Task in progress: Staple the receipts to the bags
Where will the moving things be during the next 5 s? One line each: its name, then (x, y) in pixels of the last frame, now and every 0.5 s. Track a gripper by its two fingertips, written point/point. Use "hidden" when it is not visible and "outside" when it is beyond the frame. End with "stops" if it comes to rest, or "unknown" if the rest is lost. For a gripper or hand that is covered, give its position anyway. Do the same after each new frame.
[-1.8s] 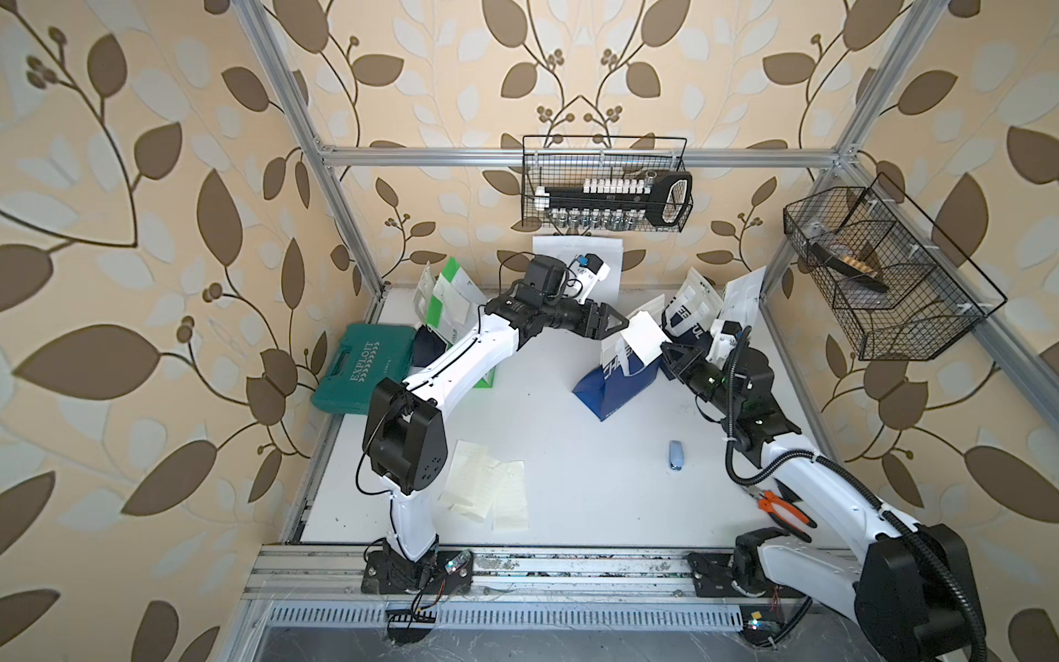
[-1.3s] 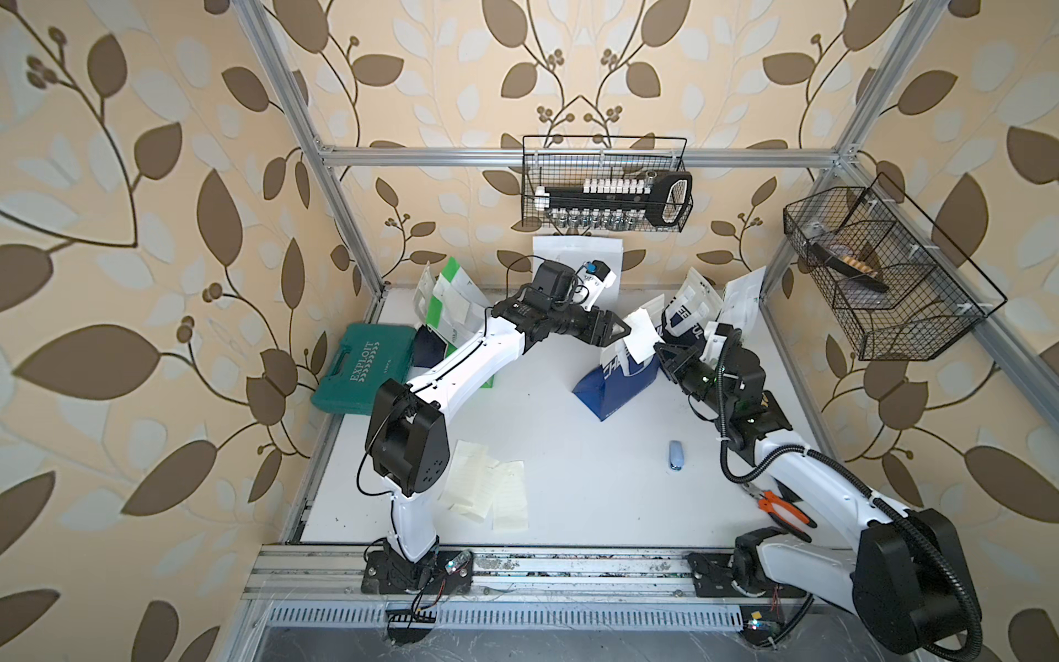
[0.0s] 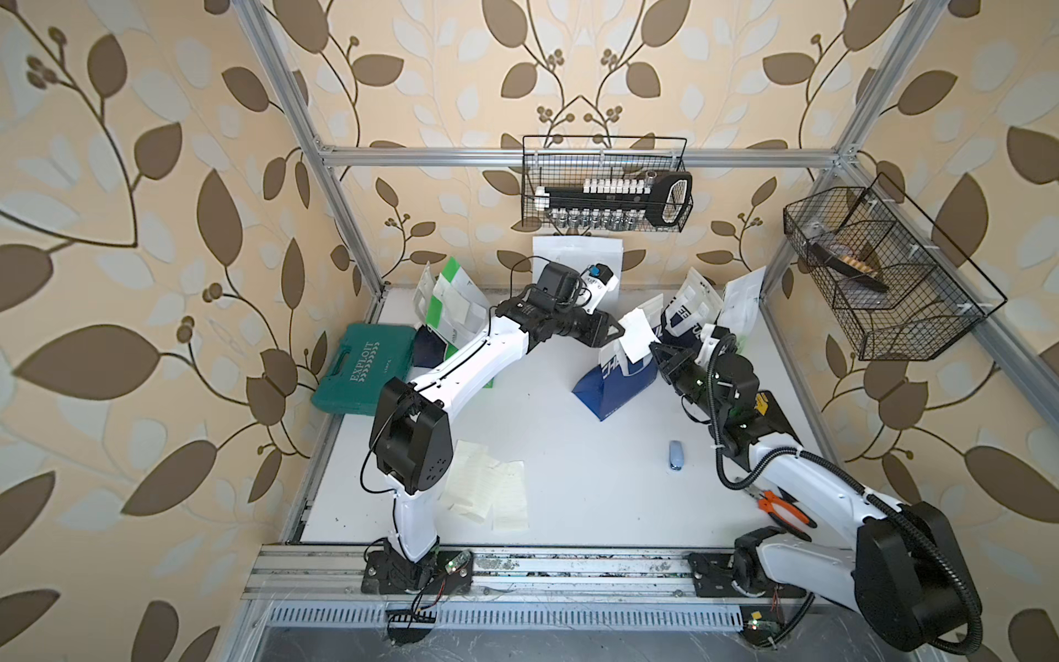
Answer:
blue and white bag: (619, 364) (623, 366) (619, 368) (585, 370) (568, 380) (566, 386) (566, 386) (566, 386) (571, 393) (577, 402) (577, 402)
paper receipt: (637, 336) (634, 338) (625, 340) (591, 343) (573, 353) (569, 359) (569, 359) (569, 359) (573, 366) (577, 374) (577, 374)
small light blue stapler: (675, 455) (675, 455) (675, 455) (675, 455) (675, 455) (675, 455) (675, 455) (675, 448) (629, 392) (576, 329) (574, 330)
robot's left gripper: (613, 327)/(625, 333) (616, 330)/(625, 334) (618, 330)/(619, 330) (583, 335)/(584, 335) (554, 353)/(556, 353) (554, 354)/(555, 355) (554, 354)/(556, 355) (555, 355)/(556, 355) (558, 358)/(560, 359) stops
robot's right gripper: (652, 344)/(652, 345) (648, 348)/(648, 349) (645, 347)/(650, 356) (657, 376)/(677, 390) (669, 436)/(696, 446) (668, 450)/(687, 454) (668, 453)/(684, 456) (670, 447)/(680, 449) (629, 367)/(639, 366) (566, 325)/(574, 323) (564, 316)/(572, 314)

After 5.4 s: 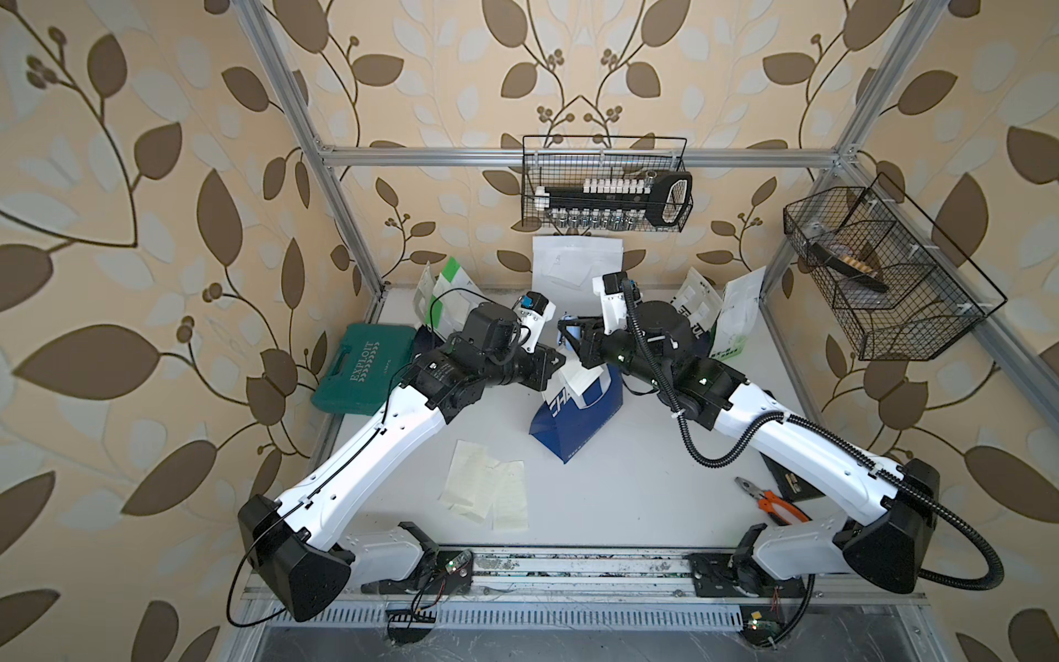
blue and white bag: (576, 402) (574, 399) (579, 409) (593, 430) (595, 435) (590, 432) (600, 440) (601, 439) (597, 437) (594, 420) (583, 400)
paper receipt: (576, 374) (573, 373) (580, 386) (591, 407) (592, 415) (591, 415) (599, 420) (599, 419) (595, 410) (592, 392) (581, 373)
small light blue stapler: (572, 331) (570, 341) (576, 357) (588, 380) (589, 388) (590, 389) (596, 390) (595, 386) (593, 377) (588, 363) (582, 345)
robot's left gripper: (563, 360)/(564, 361) (561, 360)/(563, 360) (565, 366)/(566, 367) (574, 391)/(575, 392) (576, 399)/(576, 400) (576, 399)/(576, 401) (583, 404)/(583, 405) (584, 401)/(584, 403) (584, 395)/(584, 397) (576, 384)/(577, 386) (569, 362)/(571, 363)
robot's right gripper: (560, 324)/(568, 322) (559, 332)/(568, 329) (576, 345)/(601, 331) (592, 371)/(604, 338) (592, 395)/(591, 355) (593, 403)/(589, 362) (593, 411)/(585, 369) (590, 406)/(583, 381) (589, 393)/(584, 375) (602, 358)/(611, 315) (586, 353)/(607, 329)

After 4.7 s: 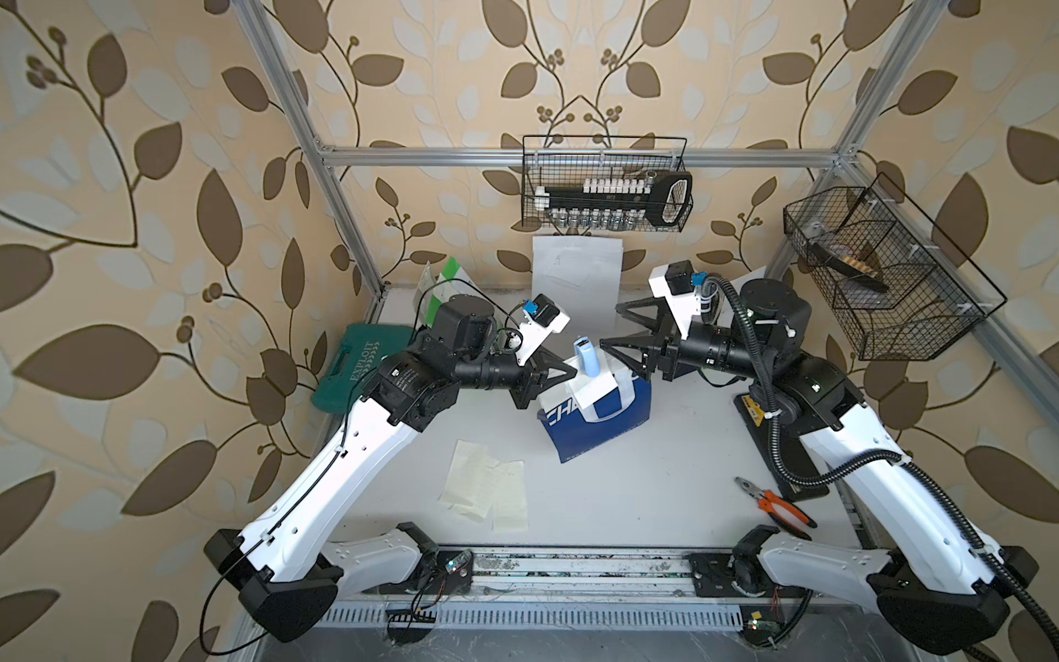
blue and white bag: (592, 407) (582, 400) (585, 403) (582, 399) (559, 379) (535, 359) (516, 344) stops
paper receipt: (591, 382) (580, 371) (581, 371) (581, 364) (557, 342) (533, 320) (514, 304) (512, 310) stops
small light blue stapler: (586, 356) (581, 342) (584, 334) (594, 314) (618, 331) (641, 348) (660, 361) hidden (670, 462) stops
robot's left gripper: (574, 371)/(575, 373) (571, 361)/(572, 362) (570, 361)/(571, 362) (570, 359)/(571, 361) (538, 334)/(539, 334) (509, 318)/(510, 318) (499, 307)/(511, 307) (497, 307)/(522, 305) (488, 285)/(522, 282) (483, 289)/(518, 288) (479, 301)/(514, 298)
robot's right gripper: (601, 342)/(617, 310) (575, 353)/(597, 331) (573, 345)/(581, 338) (586, 320)/(596, 314) (644, 323)/(655, 319) (667, 336)/(678, 333) (646, 386)/(656, 384) (660, 441)/(669, 441) (664, 461)/(677, 461) (641, 418)/(670, 418) (615, 321)/(639, 323)

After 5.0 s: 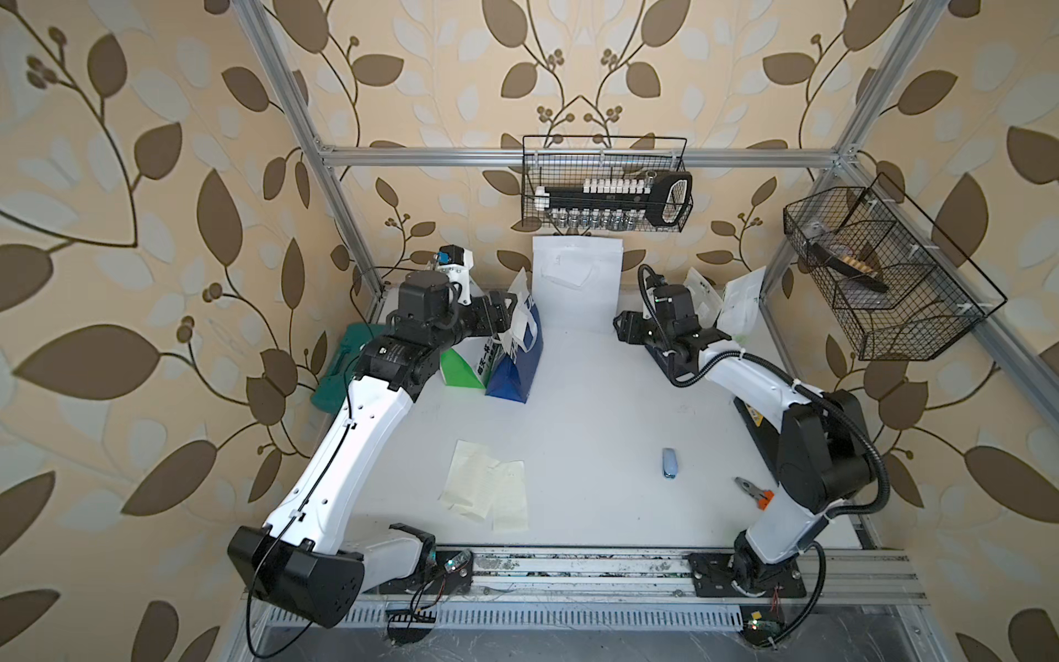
plain white bag: (576, 285) (576, 285) (576, 285) (574, 285) (584, 285) (591, 304) (593, 335) (604, 362) stops
robot's left gripper: (479, 301)/(514, 298) (484, 306)/(518, 303) (487, 308)/(520, 306) (489, 308)/(522, 305) (492, 310)/(524, 307) (491, 310)/(524, 307) (492, 310)/(524, 307) (492, 310)/(525, 307) (494, 312)/(526, 309) (486, 314)/(518, 311) (482, 325)/(515, 323)
robot's right gripper: (615, 321)/(639, 323) (612, 292)/(634, 295) (607, 294)/(626, 297) (610, 289)/(616, 289) (619, 298)/(620, 298) (618, 319)/(620, 319) (618, 366)/(619, 366) (636, 401)/(639, 401) (636, 403)/(663, 399) (614, 305)/(640, 299) (583, 310)/(601, 301)

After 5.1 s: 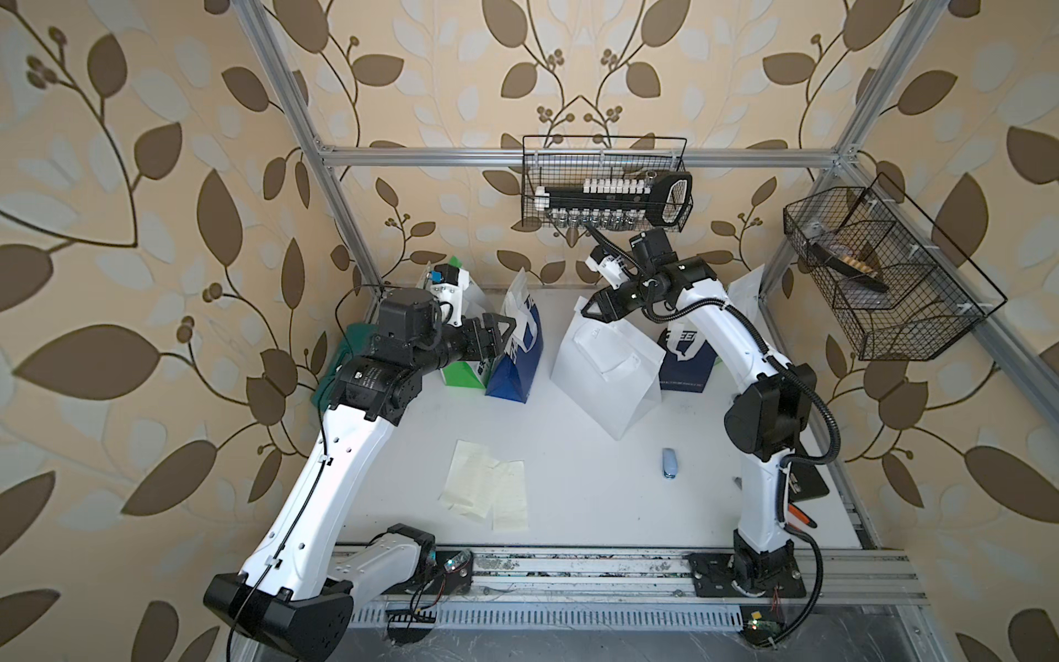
plain white bag: (606, 366) (604, 384) (601, 410) stops
paper receipt: (508, 495) (508, 495) (508, 495) (508, 495) (508, 495) (508, 495) (512, 496) (523, 499) (544, 491) (593, 452) (615, 415)
robot's left gripper: (480, 325)/(514, 323) (477, 324)/(511, 323) (477, 325)/(511, 324) (455, 322)/(498, 321) (410, 322)/(460, 318) (414, 327)/(463, 327) (417, 327)/(467, 329) (418, 329)/(467, 331) (419, 330)/(469, 333) (504, 314)/(537, 326) (587, 323)/(607, 337)
robot's right gripper: (583, 312)/(597, 304) (586, 335)/(587, 333) (575, 373)/(579, 357) (577, 357)/(591, 326) (518, 488)/(533, 463) (515, 489)/(534, 474) (513, 475)/(530, 464) (511, 471)/(512, 470) (539, 481)/(540, 480) (592, 453)/(593, 452) (628, 392)/(629, 391)

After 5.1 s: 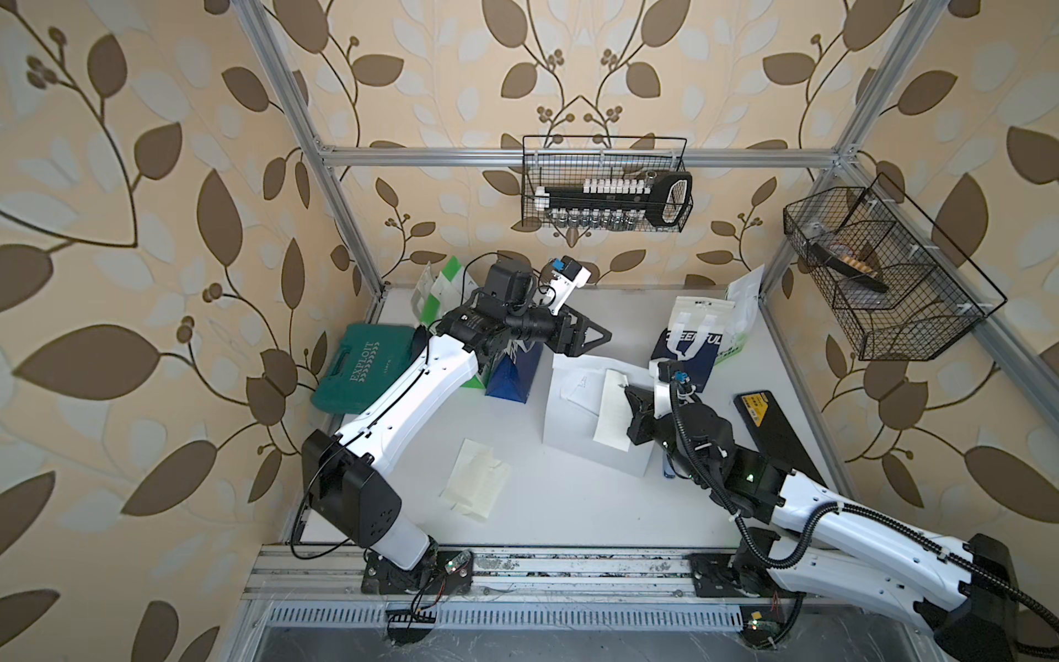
robot's left gripper: (589, 323)/(609, 336) (595, 343)/(610, 351) (593, 351)/(606, 358) (594, 342)/(611, 351) (603, 346)/(618, 354) (603, 353)/(615, 359) (605, 356)/(615, 362) (608, 360)/(615, 365) (612, 365)/(612, 366) (601, 365)/(601, 366) (589, 369)/(589, 370)
robot's right gripper: (626, 389)/(627, 389) (616, 381)/(617, 380) (614, 378)/(615, 378) (620, 376)/(622, 376) (625, 378)/(627, 378) (627, 377)/(629, 376) (630, 375)/(632, 374) (630, 374)/(631, 374) (630, 374)/(632, 374) (640, 380)/(666, 381) (607, 404)/(624, 392)

